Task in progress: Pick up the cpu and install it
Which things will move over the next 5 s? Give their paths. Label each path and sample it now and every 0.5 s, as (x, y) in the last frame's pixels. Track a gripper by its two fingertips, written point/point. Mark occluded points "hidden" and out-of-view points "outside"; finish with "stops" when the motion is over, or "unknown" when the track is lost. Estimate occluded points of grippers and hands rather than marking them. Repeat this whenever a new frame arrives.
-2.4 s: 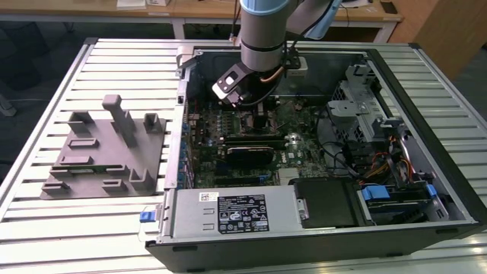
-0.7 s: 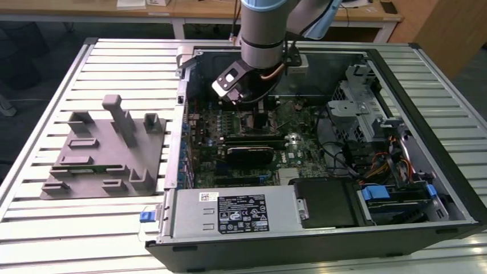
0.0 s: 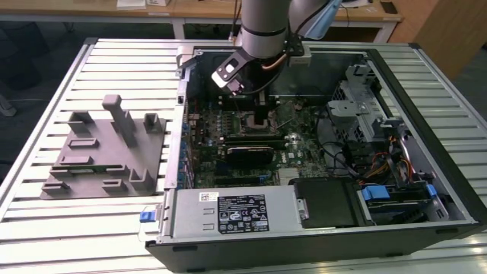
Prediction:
gripper: (259, 124)/(258, 108) (259, 119)/(258, 104) (260, 117)/(259, 101) (260, 117)/(259, 101) (260, 113)/(259, 105) (259, 111)/(259, 108) (259, 109)/(259, 109) (262, 109)/(262, 109) stops

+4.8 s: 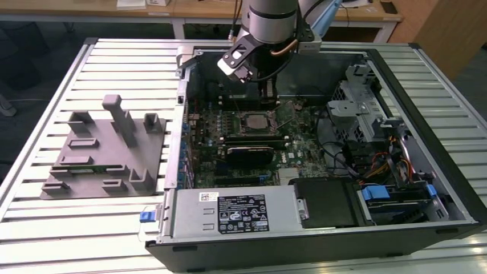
gripper: (264, 108)/(264, 107) (264, 108)/(264, 107) (264, 107)/(264, 107) (264, 106)/(264, 106) (264, 106)/(264, 105) (267, 106)/(267, 105) (270, 106)/(270, 105) (273, 106)/(273, 105) (277, 106)/(277, 105) (281, 105)/(281, 105) (285, 105)/(285, 105)

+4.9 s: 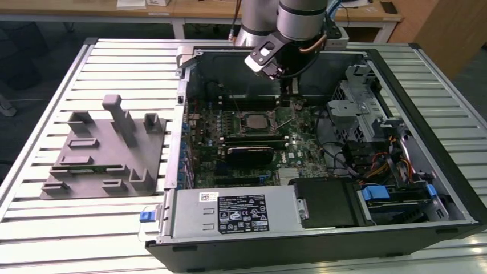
gripper: (284, 105)/(284, 105) (289, 105)/(289, 105) (295, 105)/(295, 105) (300, 105)/(300, 105) (302, 106)/(302, 106) (302, 108)/(302, 108) (301, 111)/(301, 110) (301, 111)/(301, 111) (299, 111)/(299, 111) (293, 111)/(293, 111) (286, 111)/(286, 111)

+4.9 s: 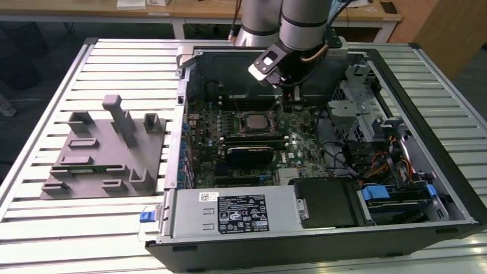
metal CPU socket load plate: (275, 112) (273, 112) (269, 113) (266, 115) (262, 118) (259, 121) stops
gripper: (288, 111)/(288, 111) (281, 111)/(281, 111) (279, 111)/(278, 111) (278, 111)/(278, 111) (277, 111)/(277, 111) (271, 112)/(271, 111) (268, 113)/(268, 113) (267, 114)/(267, 114) (263, 116)/(263, 115) stops

